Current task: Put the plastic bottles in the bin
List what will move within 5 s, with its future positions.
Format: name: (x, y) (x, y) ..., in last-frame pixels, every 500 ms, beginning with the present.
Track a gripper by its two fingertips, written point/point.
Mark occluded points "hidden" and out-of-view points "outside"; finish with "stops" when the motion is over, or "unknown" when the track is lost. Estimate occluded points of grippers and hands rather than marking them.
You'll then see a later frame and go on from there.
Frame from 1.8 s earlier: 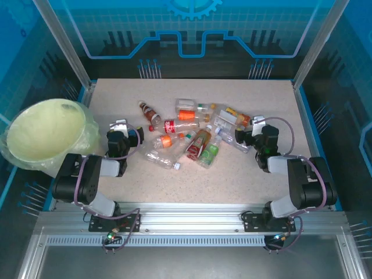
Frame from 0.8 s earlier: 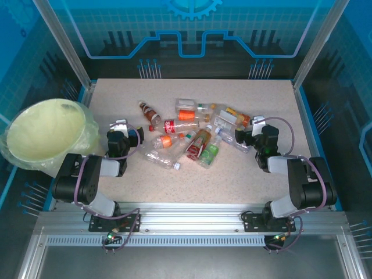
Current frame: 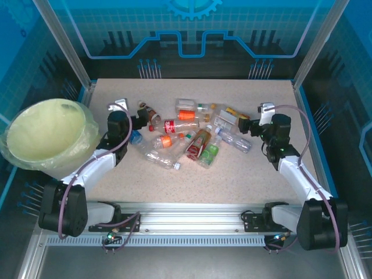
clear bottle with pale purple label: (233, 140) (233, 140) (233, 143) (234, 135) (210, 131) (192, 127) (178, 119) (149, 109) (110, 108) (72, 106) (53, 108)
robot's left gripper: (121, 114)/(142, 110) (134, 131)/(151, 123) (138, 128)/(154, 121) (149, 131)/(164, 125) (177, 122)/(189, 121) (185, 122)/(193, 121) (183, 119)/(190, 118) (132, 89)/(144, 90) (35, 78)/(49, 72) (24, 104)/(33, 94) (50, 124)/(55, 111)
robot's right gripper: (242, 118)/(263, 115) (234, 142)/(251, 136) (232, 152)/(246, 144) (235, 147)/(243, 143) (212, 137)/(218, 133) (188, 143)/(192, 140) (183, 143)/(190, 136) (197, 139)/(211, 125) (205, 137)/(224, 126) (210, 137)/(229, 127) (217, 137)/(238, 126)

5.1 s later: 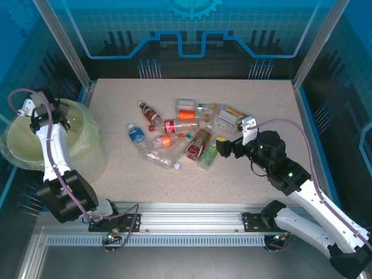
bottle with green label: (209, 153) (209, 153) (209, 153) (209, 153) (208, 152) (208, 151) (208, 149) (205, 136) (196, 128) (186, 126) (171, 121)
robot's left gripper: (51, 124)/(57, 109) (54, 124)/(61, 105) (52, 113)/(63, 91) (109, 98)/(123, 88) (131, 100)/(146, 94) (144, 104)/(159, 98) (153, 113)/(168, 106) (167, 120)/(182, 115) (175, 121)/(187, 116) (177, 122)/(185, 119) (177, 121)/(184, 119)
robot's right gripper: (219, 137)/(239, 126) (225, 133)/(246, 130) (215, 147)/(234, 152) (193, 154)/(213, 158) (202, 158)/(220, 160) (201, 160)/(218, 162) (207, 160)/(218, 160) (206, 150)/(218, 148) (182, 139)/(192, 135) (173, 140)/(182, 135) (171, 143)/(184, 135)

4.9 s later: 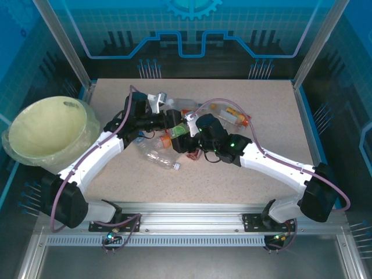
bottle with green label: (177, 124) (145, 109) (119, 96) hidden hidden hidden hidden hidden hidden hidden hidden
robot's left gripper: (177, 121)/(184, 118) (153, 109)/(163, 109) (92, 87)/(107, 84) (28, 99)/(43, 92) (15, 135)/(26, 125) (21, 145)/(34, 134) (26, 146)/(42, 132) (30, 137)/(49, 120) (46, 123)/(66, 104) (100, 103)/(120, 92) (145, 105)/(164, 101)
robot's right gripper: (173, 141)/(184, 135) (174, 141)/(191, 127) (183, 142)/(201, 128) (186, 139)/(204, 125) (186, 139)/(204, 125) (186, 139)/(205, 124) (188, 137)/(207, 123) (203, 132)/(224, 130) (201, 138)/(221, 143) (191, 144)/(211, 150) (188, 147)/(208, 151)

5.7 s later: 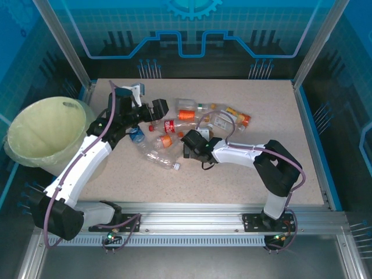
tea bottle with red and gold label: (198, 142) (199, 140) (201, 138) (194, 129) (184, 125) (181, 124) (174, 125) (154, 115) (107, 101) (74, 104) (54, 118)
robot's left gripper: (147, 109)/(166, 105) (152, 111)/(170, 107) (157, 114)/(175, 110) (169, 120)/(185, 117) (178, 122)/(192, 119) (181, 121)/(190, 118) (174, 119)/(184, 117) (149, 109)/(161, 107) (95, 89)/(111, 83) (41, 102)/(55, 90) (30, 125)/(38, 110)
robot's right gripper: (190, 150)/(210, 150) (197, 156)/(212, 156) (202, 153)/(215, 152) (193, 147)/(206, 143) (183, 145)/(194, 139) (182, 145)/(193, 139) (178, 148)/(195, 137) (193, 141)/(213, 131) (205, 139)/(225, 131) (207, 139)/(227, 132) (208, 139)/(228, 132)

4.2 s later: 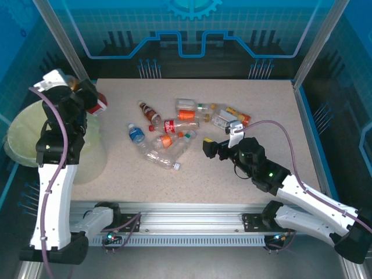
tea bottle with red and gold label: (87, 95) (66, 110) (52, 122) (61, 130) (62, 140) hidden hidden hidden hidden (63, 145) (63, 145)
robot's left gripper: (68, 91)/(84, 82) (36, 112)/(49, 99) (34, 129)/(41, 114) (43, 133)/(50, 114) (46, 126)/(54, 103) (88, 97)/(104, 83) (104, 101)/(121, 91) (107, 107)/(124, 97) (108, 108)/(125, 98) (115, 108)/(129, 98) (138, 103)/(151, 99)
robot's right gripper: (206, 138)/(226, 131) (207, 139)/(227, 132) (209, 139)/(229, 132) (213, 141)/(234, 135) (224, 135)/(245, 135) (228, 128)/(248, 126) (225, 123)/(241, 112) (224, 133)/(235, 122) (222, 134)/(231, 125) (225, 130)/(232, 125) (225, 129)/(234, 127)

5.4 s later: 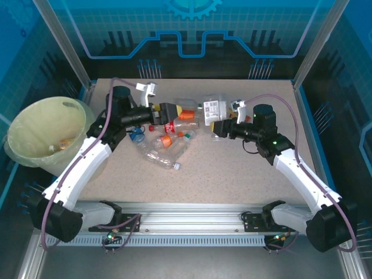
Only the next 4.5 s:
large clear bottle with white label: (216, 115) (198, 113) (194, 114) (187, 113) (159, 109) (106, 100) (77, 113) (54, 124) (58, 128) (61, 131)
robot's left gripper: (169, 109)/(181, 109) (187, 108)/(196, 109) (192, 107)/(194, 109) (189, 108)/(193, 110) (152, 105)/(163, 106) (85, 94)/(100, 90) (28, 109)/(40, 98) (32, 128)/(37, 115) (46, 134)/(46, 117) (46, 133)/(47, 108)
robot's right gripper: (212, 124)/(218, 123) (196, 124)/(199, 121) (189, 125)/(190, 121) (187, 128)/(191, 121) (198, 126)/(214, 119) (204, 123)/(221, 118) (208, 121)/(226, 117) stops

